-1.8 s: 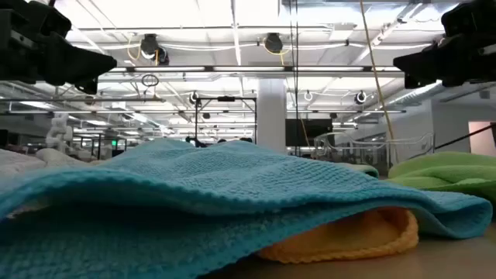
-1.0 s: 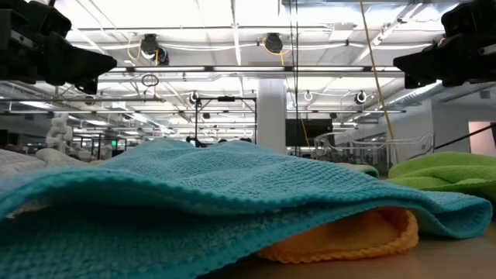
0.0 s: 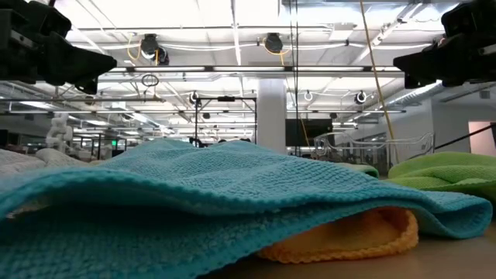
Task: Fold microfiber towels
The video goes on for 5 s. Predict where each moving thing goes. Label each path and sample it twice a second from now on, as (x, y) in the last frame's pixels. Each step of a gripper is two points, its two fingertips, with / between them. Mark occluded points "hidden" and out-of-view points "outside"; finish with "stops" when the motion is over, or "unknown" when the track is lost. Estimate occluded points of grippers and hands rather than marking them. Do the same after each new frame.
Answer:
robot's right gripper: (396, 77)/(396, 77) (396, 77)/(396, 77) (396, 77)/(396, 77) (396, 77)/(396, 77) (396, 77)/(396, 77) (396, 77)/(396, 77) (396, 77)/(396, 77) (392, 69)/(392, 69) (389, 30)/(389, 30) outside outside

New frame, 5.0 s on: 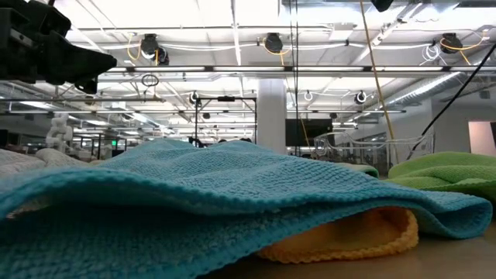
blue microfiber towel: (217, 198) (217, 198) (217, 198) (217, 198) (217, 198) (217, 198) (217, 198) (217, 198) (233, 174) (263, 146) (276, 136)
robot's left gripper: (116, 64)/(113, 61) (116, 63)/(113, 60) outside outside (157, 10)/(155, 6) (166, 61)/(164, 58) (173, 101)/(172, 99) (165, 127)/(163, 125) (169, 124)/(167, 123) (186, 121)/(179, 115) (202, 140)/(196, 139)
robot's right gripper: outside outside (348, 5)/(348, 5) (342, 51)/(342, 51) (341, 80)/(341, 80) (305, 79)/(304, 81) (256, 98)/(261, 108) (227, 143)/(236, 147) (232, 102)/(232, 102) (272, 39)/(272, 39) (275, 43)/(275, 43)

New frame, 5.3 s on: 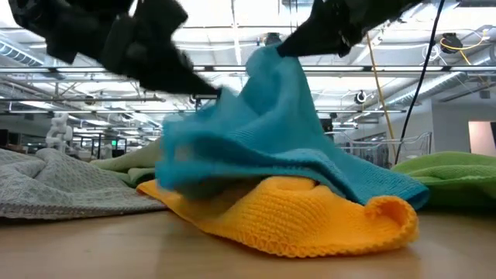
blue microfiber towel: (277, 133) (225, 99) (223, 100) (205, 105) (182, 110) (159, 115) (162, 114) (165, 113) (201, 109) (251, 102) (295, 119)
robot's left gripper: (222, 92)/(222, 92) outside outside outside outside (174, 12)/(173, 11) (177, 13)/(173, 11) (179, 29)/(163, 19) (206, 72)/(188, 63) outside (221, 123)/(223, 120)
robot's right gripper: (279, 54)/(280, 56) (273, 14)/(279, 32) (258, 16)/(266, 38) (254, 10)/(266, 26) outside/(258, 7) (226, 29)/(231, 61) (189, 41)/(188, 58) (231, 32)/(231, 32) outside outside (378, 23)/(378, 23)

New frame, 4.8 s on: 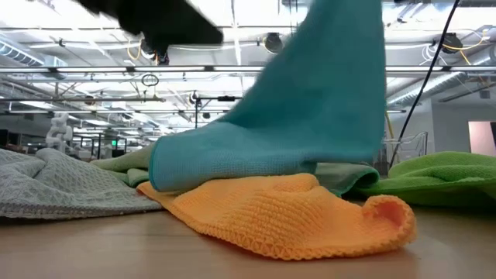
blue microfiber towel: (293, 109) (297, 136) (301, 140) (293, 131) (291, 139) (291, 139) (287, 141) (286, 141) stops
orange microfiber towel: (285, 215) (299, 221) stops
robot's left gripper: (224, 49)/(224, 43) (233, 155)/(224, 143) (239, 24)/(230, 0) (232, 100)/(220, 76) (249, 36)/(236, 4) (252, 91)/(250, 64) (252, 97)/(246, 64) (277, 10)/outside (298, 66)/(287, 39) (292, 115)/(281, 110) (277, 88)/(275, 86)
robot's right gripper: outside (406, 61)/(406, 61) (411, 78)/(411, 78) (407, 77)/(407, 77) (406, 77)/(406, 77) (403, 77)/(402, 78) (395, 72)/(394, 72) (392, 64)/(391, 65) stops

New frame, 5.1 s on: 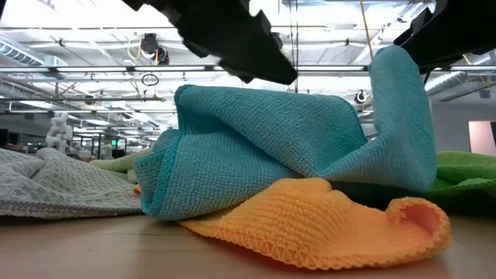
blue microfiber towel: (285, 144) (285, 147) (285, 155) (265, 93) (241, 38) (223, 77) (239, 120) (252, 137) (249, 138) (237, 126) (240, 138)
robot's left gripper: (295, 82)/(289, 74) (312, 127)/(295, 118) (256, 138)/(252, 136) outside outside outside (140, 33)/(113, 7) (152, 121)/(124, 117) (137, 109)/(132, 108) (125, 45)/(123, 44) (125, 78)/(121, 78)
robot's right gripper: (388, 64)/(387, 64) (384, 66)/(383, 67) (385, 66)/(384, 66) outside outside outside (348, 49)/(348, 50) (350, 52)/(349, 53) (350, 54)/(349, 55) (351, 62)/(351, 63) (380, 88)/(366, 100)

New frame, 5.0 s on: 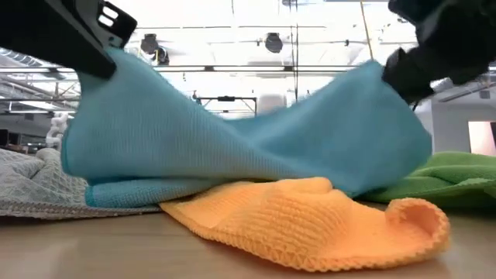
blue microfiber towel: (240, 138) (244, 143) (252, 147) (257, 152) (260, 155) (262, 155) (265, 157) (265, 157) (259, 152) stops
robot's left gripper: (125, 78)/(121, 78) (122, 89)/(120, 89) (143, 93)/(141, 93) (145, 93)/(141, 93) (150, 95)/(146, 95) (150, 97)/(145, 97) (159, 100)/(155, 100) (154, 99)/(150, 98) (78, 76)/(38, 65) (109, 60)/(63, 64) (136, 103)/(95, 113)
robot's right gripper: (380, 88)/(366, 100) (492, 71)/(422, 108) outside/(440, 86) outside/(466, 126) outside outside outside outside (456, 48)/(456, 48) (407, 59)/(407, 59) (407, 59)/(407, 59)

